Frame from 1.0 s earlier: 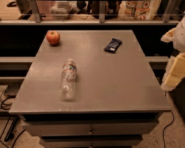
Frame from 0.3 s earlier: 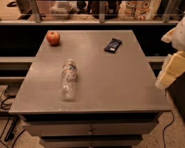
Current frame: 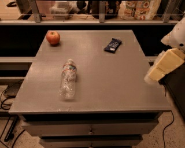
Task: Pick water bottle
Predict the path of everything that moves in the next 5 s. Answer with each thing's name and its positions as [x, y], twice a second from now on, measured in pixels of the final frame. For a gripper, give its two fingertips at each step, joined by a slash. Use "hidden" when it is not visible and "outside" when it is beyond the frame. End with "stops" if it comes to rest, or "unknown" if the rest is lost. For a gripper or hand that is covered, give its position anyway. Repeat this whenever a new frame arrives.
robot gripper: [148, 80]/[162, 41] [134, 72]/[158, 41] [134, 71]/[159, 41] [123, 68]/[150, 42] [104, 65]/[133, 44] [87, 66]/[117, 46] [76, 66]/[106, 48] [71, 65]/[101, 49] [66, 64]/[97, 51] [61, 66]/[93, 57] [56, 68]/[90, 62]

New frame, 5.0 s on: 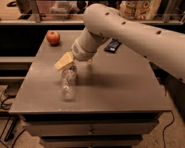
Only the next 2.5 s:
clear plastic water bottle: [69, 79] [70, 79] [74, 77] [73, 75] [85, 60] [95, 49]
robot gripper: [56, 68]/[90, 62] [56, 70]/[87, 64] [65, 71]/[82, 65] [64, 69]/[80, 63] [75, 53]/[90, 48] [83, 41]/[98, 36]

